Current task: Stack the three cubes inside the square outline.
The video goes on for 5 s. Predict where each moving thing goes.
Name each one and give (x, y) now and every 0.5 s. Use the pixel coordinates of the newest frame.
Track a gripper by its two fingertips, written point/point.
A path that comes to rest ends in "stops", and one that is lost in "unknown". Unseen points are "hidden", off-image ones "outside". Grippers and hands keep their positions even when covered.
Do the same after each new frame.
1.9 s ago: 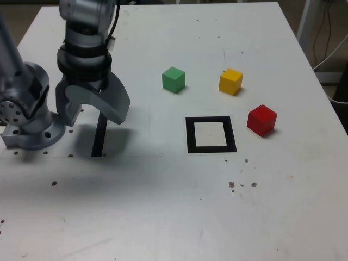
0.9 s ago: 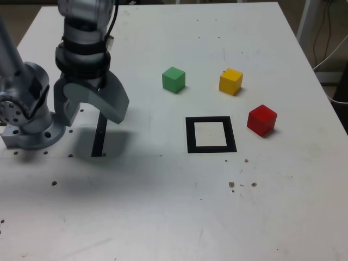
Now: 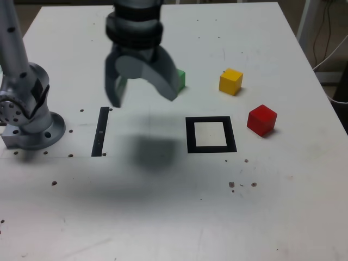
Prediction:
gripper: (170, 112)/(120, 100) (215, 109)/(164, 98) (260, 114)/(208, 102) (290, 125)/(239, 112) (289, 122)/(241, 108) (287, 121)/(241, 103) (282, 135)/(244, 106) (284, 138)/(247, 109) (275, 138)/(251, 118) (265, 129)/(252, 117) (266, 129)/(253, 117)

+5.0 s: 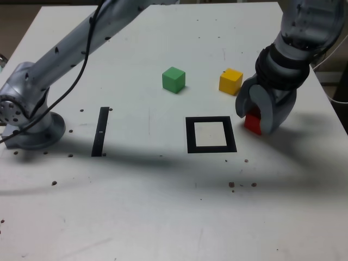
red cube: (258, 120) (252, 109) (230, 102) (213, 107) (209, 118) (210, 126) stops
gripper: (266, 129)/(253, 117) (261, 120)/(247, 109) (239, 108)/(221, 99) (222, 112)/(204, 107) (218, 125)/(200, 121) (218, 131)/(201, 128) (239, 137)/(196, 128) (235, 121)/(189, 113) (235, 86)/(191, 79) (249, 73)/(208, 64) (256, 74)/(216, 63)

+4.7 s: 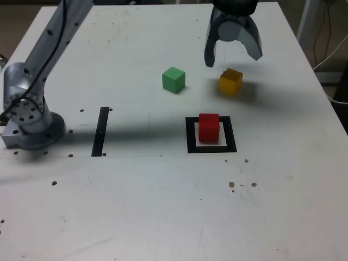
yellow cube: (231, 82) (231, 82) (231, 82) (231, 82) (231, 82) (231, 82) (227, 81) (223, 77) (216, 73) (208, 88) (210, 102)
gripper: (255, 71)/(214, 62) (257, 76)/(217, 63) (260, 81)/(223, 64) (255, 92)/(220, 74) (249, 96)/(223, 81) (237, 90)/(223, 82) (236, 90)/(223, 82) (234, 81)/(219, 74) (225, 80)/(207, 74) (218, 95)/(200, 90) (218, 108)/(200, 103)

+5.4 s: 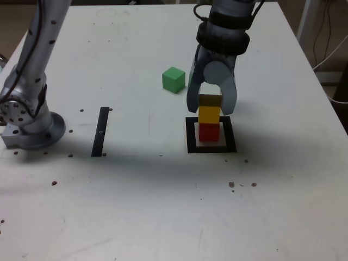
gripper: (218, 115)/(199, 111) (238, 122)/(197, 111) (241, 115)/(193, 104) (220, 90)/(173, 80) (198, 73)/(155, 65) (198, 71)/(158, 64) (199, 72)/(160, 67) (187, 68)/(154, 69) (186, 75)/(154, 77) (189, 86)/(158, 87) (184, 89)/(161, 91)

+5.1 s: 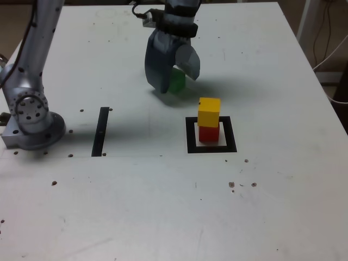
green cube: (174, 80) (172, 80) (171, 81) (172, 67) (183, 73) (194, 79) (205, 85) (208, 92) (212, 95) stops
gripper: (180, 91)/(161, 92) (174, 90)/(164, 91) (174, 89)/(164, 90) (175, 77)/(164, 77) (191, 72)/(177, 71) (206, 83)/(191, 81) (209, 98)/(193, 95) (213, 104)/(197, 100) (243, 111)/(196, 99) (243, 110)/(193, 97) (243, 91)/(191, 81)

